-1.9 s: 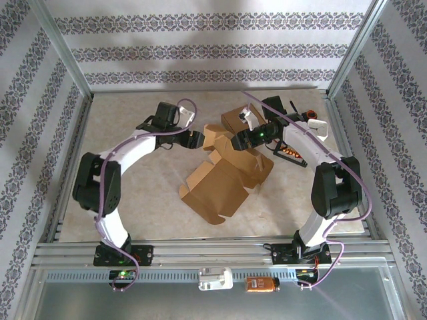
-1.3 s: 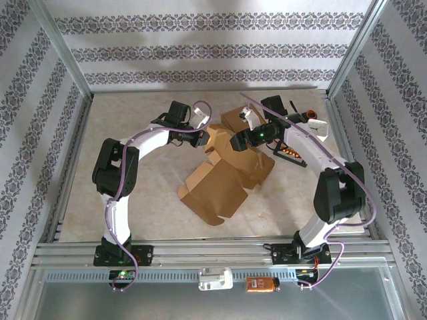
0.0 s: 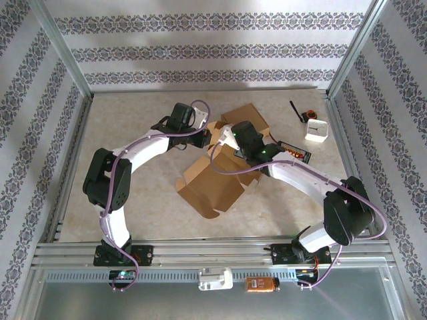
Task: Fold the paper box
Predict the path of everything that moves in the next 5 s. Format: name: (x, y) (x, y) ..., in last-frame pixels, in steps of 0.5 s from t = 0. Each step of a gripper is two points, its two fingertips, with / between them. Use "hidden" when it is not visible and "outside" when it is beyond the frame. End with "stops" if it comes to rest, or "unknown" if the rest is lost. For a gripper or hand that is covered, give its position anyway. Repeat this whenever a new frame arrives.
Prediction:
unfolded brown cardboard box: (222, 169) (228, 177) (236, 181) (236, 183) (237, 184) (236, 184) (236, 184) (233, 184) (228, 183) (220, 187) (213, 189)
robot's left gripper: (211, 139)/(211, 139) (214, 150)/(215, 150) (223, 161)/(228, 161) (216, 163)/(224, 168) (206, 156)/(215, 168) (209, 156)/(216, 168) (214, 153)/(218, 161) (222, 155)/(226, 160) (225, 151)/(226, 152) (215, 156)/(215, 157) (209, 159)/(213, 163)
robot's right gripper: (243, 139)/(245, 135) (242, 140)/(243, 137) (242, 145)/(244, 142) (240, 154)/(241, 151) (239, 154)/(240, 151) (239, 155)/(240, 152) (239, 156)/(240, 153) (240, 155)/(241, 152) (237, 161)/(241, 152) (243, 147)/(265, 135) (238, 149)/(251, 152)

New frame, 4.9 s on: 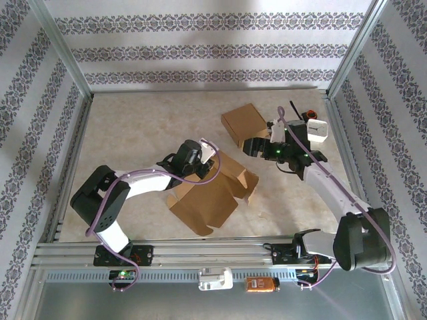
unfolded brown cardboard box: (213, 189) (216, 185) (210, 174) (210, 173) (210, 173) (211, 173) (212, 173) (212, 173) (212, 173) (214, 172) (209, 173)
robot's left gripper: (209, 158)/(212, 161) (212, 155)/(212, 156) (190, 147)/(196, 148) (172, 145)/(187, 144) (186, 140)/(201, 134) (189, 145)/(201, 139) (187, 146)/(199, 140) stops
robot's right gripper: (243, 146)/(256, 148) (236, 152)/(250, 155) (245, 132)/(262, 137) (229, 136)/(245, 145) (222, 139)/(234, 147) (219, 137)/(228, 143) (232, 154)/(243, 161) (222, 162)/(234, 166) (226, 154)/(239, 159) (218, 150)/(228, 151) (210, 157)/(222, 156)

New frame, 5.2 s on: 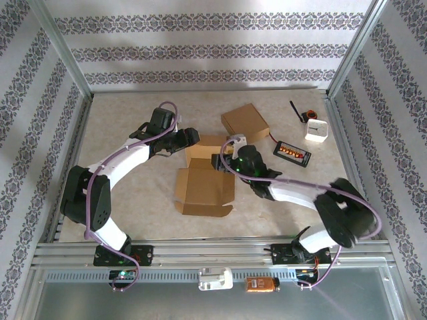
unfolded brown cardboard box: (206, 175) (207, 175) (206, 175) (206, 175) (211, 173) (213, 169) (213, 169) (215, 167) (213, 169) (215, 170) (220, 167)
robot's left gripper: (186, 144)/(198, 139) (185, 144)/(198, 139) (182, 141)/(195, 137) (212, 183)/(212, 183) (224, 184)/(224, 184) (226, 182)/(226, 182) (226, 182)/(227, 182) (214, 171)/(221, 170) (174, 129)/(188, 123) (190, 139)/(203, 132) (198, 143)/(207, 137)
robot's right gripper: (214, 155)/(228, 153) (242, 151)/(265, 145) (239, 152)/(248, 150) (240, 148)/(241, 148) (240, 149)/(240, 149) (237, 145)/(237, 145) (235, 150)/(236, 150) (238, 151)/(238, 151) (237, 154)/(240, 154) (237, 156)/(241, 156) (233, 155)/(236, 156)

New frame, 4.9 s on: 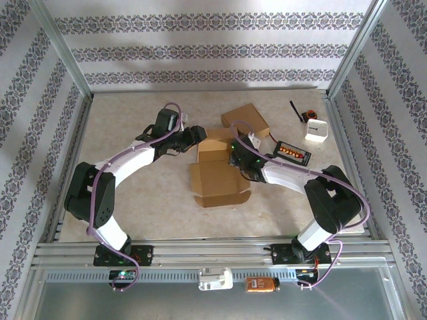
unfolded brown cardboard box: (219, 167) (223, 166) (224, 165) (224, 165) (225, 165) (226, 164) (231, 162) (225, 168) (208, 171) stops
robot's left gripper: (197, 142)/(206, 136) (196, 140)/(206, 135) (193, 139)/(203, 135) (192, 133)/(205, 127) (196, 138)/(208, 133) (199, 138)/(210, 134) (199, 139)/(210, 135) (193, 143)/(206, 137) (175, 140)/(190, 132) (180, 145)/(191, 139) (180, 145)/(192, 139)
robot's right gripper: (235, 156)/(238, 157) (216, 150)/(226, 154) (233, 148)/(253, 142) (255, 144)/(268, 133) (245, 139)/(252, 127) (232, 141)/(236, 130) (226, 136)/(232, 128) (228, 136)/(228, 136) (216, 141)/(217, 141) (214, 148)/(220, 144) (218, 145)/(218, 145)

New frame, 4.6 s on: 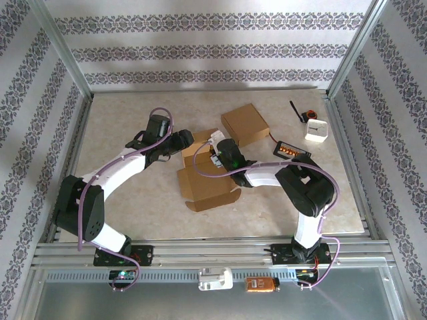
unfolded brown cardboard box: (207, 171) (207, 170) (207, 170) (224, 150) (234, 144) (226, 150) (225, 151) (223, 151) (220, 152) (217, 153) (215, 153)
robot's left gripper: (180, 145)/(191, 139) (180, 145)/(192, 139) (179, 144)/(191, 138) (139, 122)/(159, 121) (132, 138)/(153, 138) (146, 137)/(166, 136) (180, 127)/(195, 124) (194, 134)/(206, 130) (203, 135)/(205, 134) (200, 137)/(200, 138) (201, 134)/(201, 134)
robot's right gripper: (215, 147)/(220, 145) (217, 145)/(219, 145) (218, 145)/(218, 145) (216, 116)/(216, 116) (205, 168)/(202, 166) (202, 157)/(196, 148) (253, 118)/(270, 122) (248, 138)/(256, 143) (246, 140)/(248, 141) (242, 129)/(258, 128) (232, 125)/(246, 114)

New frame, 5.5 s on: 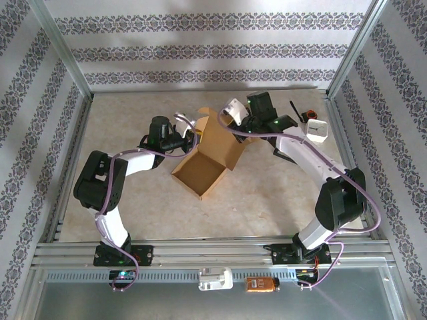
unfolded brown cardboard box: (212, 153) (211, 151) (210, 149) (207, 149) (203, 150) (203, 150) (204, 150) (207, 147) (206, 146) (205, 142) (207, 139)
robot's left gripper: (201, 132)/(202, 134) (194, 134)/(204, 140) (177, 129)/(191, 139) (164, 130)/(178, 139) (177, 137)/(178, 137) (179, 136)/(179, 136) (180, 137)/(180, 137) (181, 136)/(181, 136) (181, 133)/(181, 133) (185, 127)/(188, 128) (187, 137)/(190, 137)
robot's right gripper: (230, 126)/(230, 126) (224, 124)/(224, 123) (219, 121)/(219, 121) (208, 121)/(208, 121) (204, 122)/(204, 122) (198, 134)/(204, 108) (227, 123)/(245, 109) (226, 126)/(236, 119) (221, 127)/(223, 125) (221, 118)/(223, 117) (222, 124)/(222, 124)

